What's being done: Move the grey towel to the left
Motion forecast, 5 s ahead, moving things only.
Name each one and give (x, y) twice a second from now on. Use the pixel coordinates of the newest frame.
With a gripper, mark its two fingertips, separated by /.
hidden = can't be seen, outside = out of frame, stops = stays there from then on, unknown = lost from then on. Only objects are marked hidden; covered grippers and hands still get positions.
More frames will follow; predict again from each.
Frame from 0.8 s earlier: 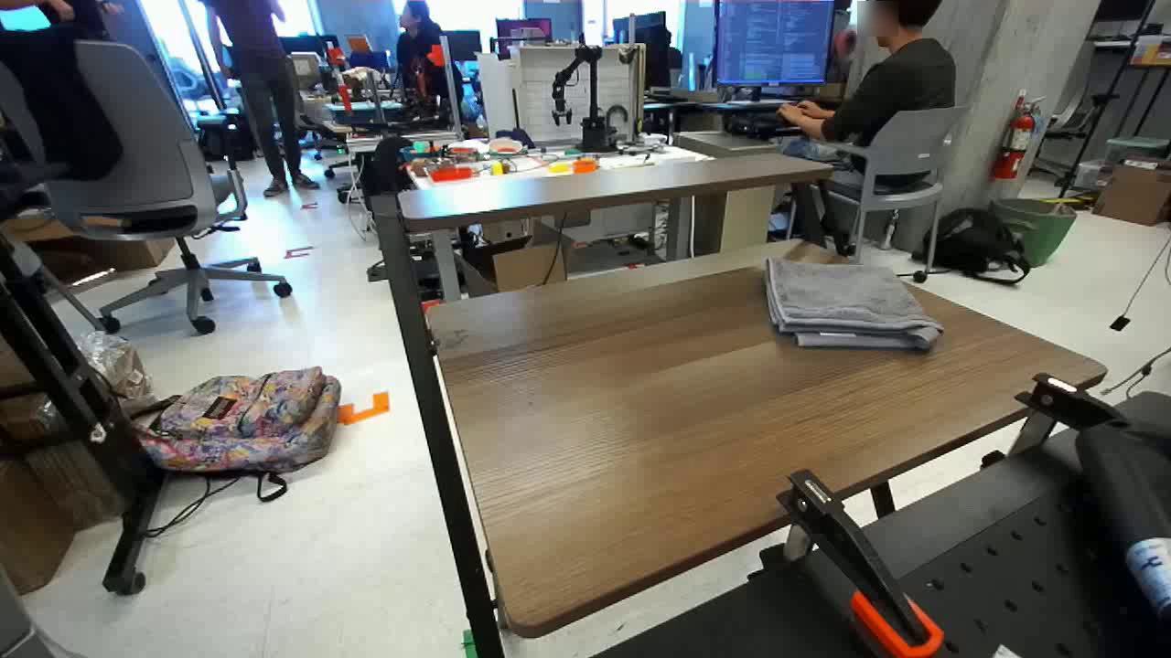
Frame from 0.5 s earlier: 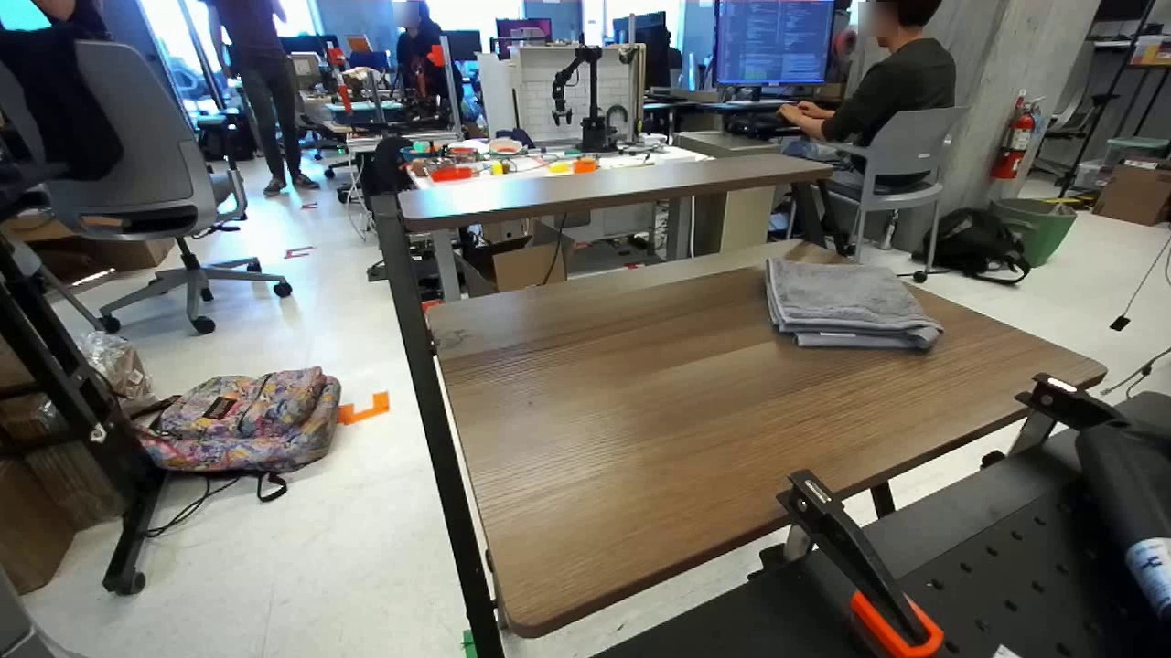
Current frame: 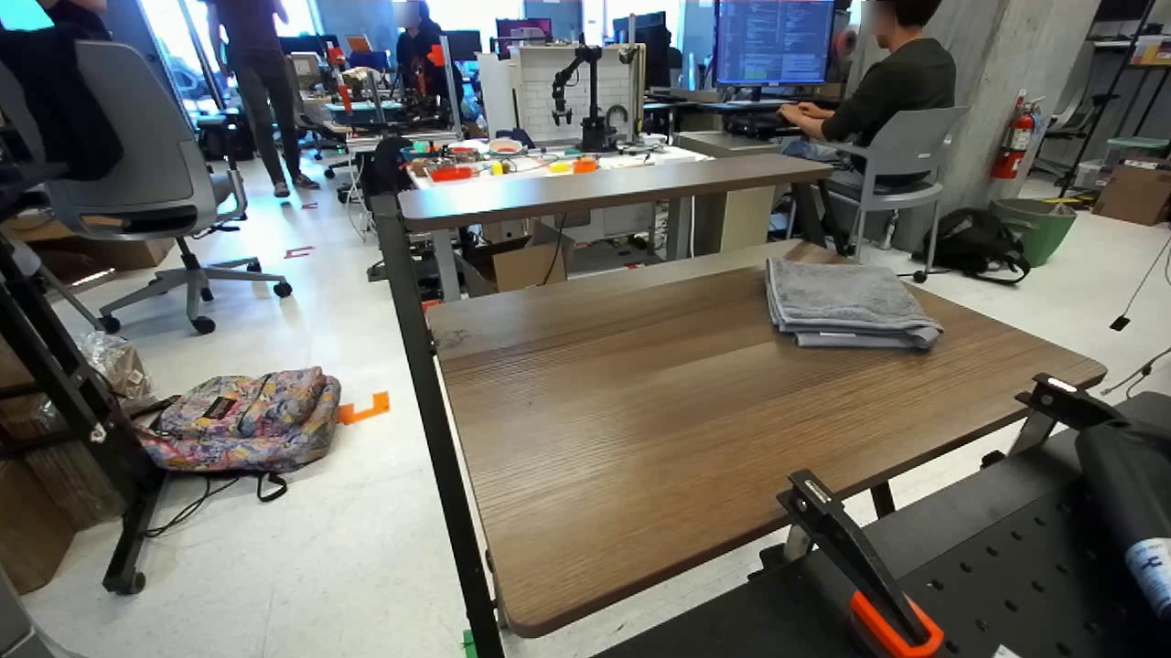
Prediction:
gripper: outside outside outside outside (859, 107)/(782, 111) (837, 147)/(765, 152) (843, 189)/(775, 193) (864, 223)/(797, 226) (901, 237)/(832, 239) (927, 277)/(856, 280) (934, 315)/(863, 319)

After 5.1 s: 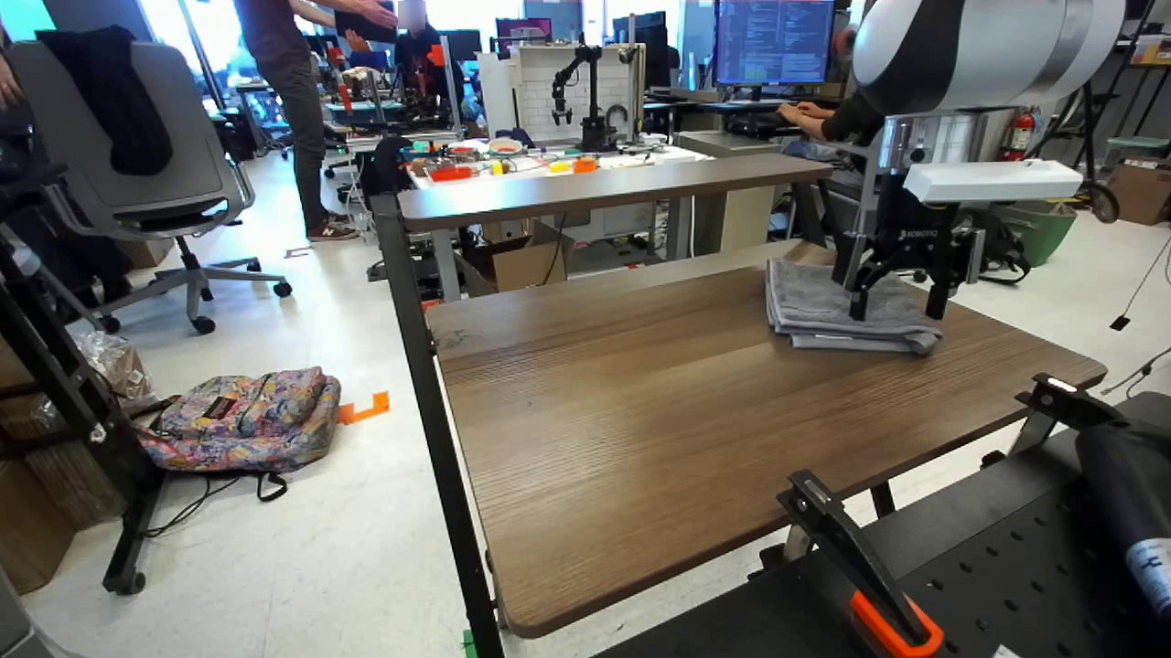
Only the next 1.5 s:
grey folded towel: (847, 307) (806, 319) (747, 330) (693, 340)
gripper: (931, 318)/(860, 322) (882, 336)/(813, 343) (824, 345)/(755, 357) (761, 335)/(691, 353)

